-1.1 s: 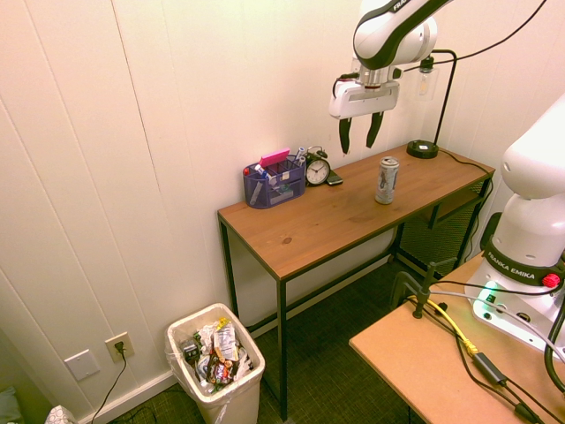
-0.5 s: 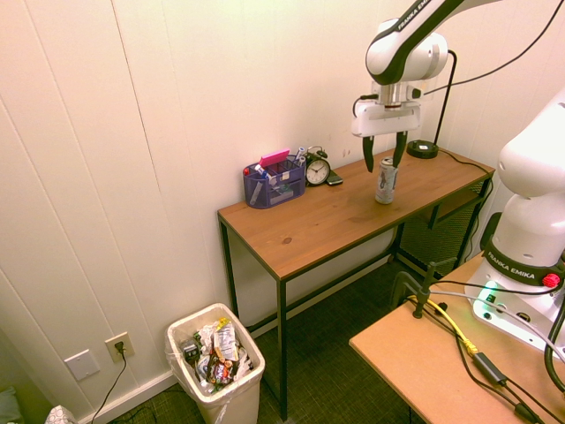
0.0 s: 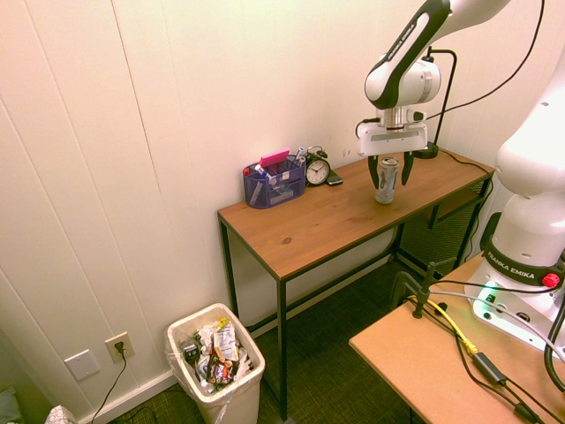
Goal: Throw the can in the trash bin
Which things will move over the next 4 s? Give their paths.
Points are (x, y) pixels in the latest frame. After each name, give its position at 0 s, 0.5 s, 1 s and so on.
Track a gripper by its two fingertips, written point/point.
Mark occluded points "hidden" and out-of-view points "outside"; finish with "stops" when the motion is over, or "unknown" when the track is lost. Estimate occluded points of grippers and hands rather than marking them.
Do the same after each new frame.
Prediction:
slim silver drink can: (387, 180) (387, 180) (387, 180) (385, 180) (384, 180) (373, 169) (313, 124) (231, 144) (197, 166)
robot gripper: (378, 189)/(403, 185) (381, 183)/(406, 181) (372, 185)/(398, 183) (374, 188)/(394, 186) (376, 190)/(390, 189) (362, 179)/(376, 180) (299, 140)/(316, 140) (219, 163)/(238, 160) (188, 184)/(208, 178)

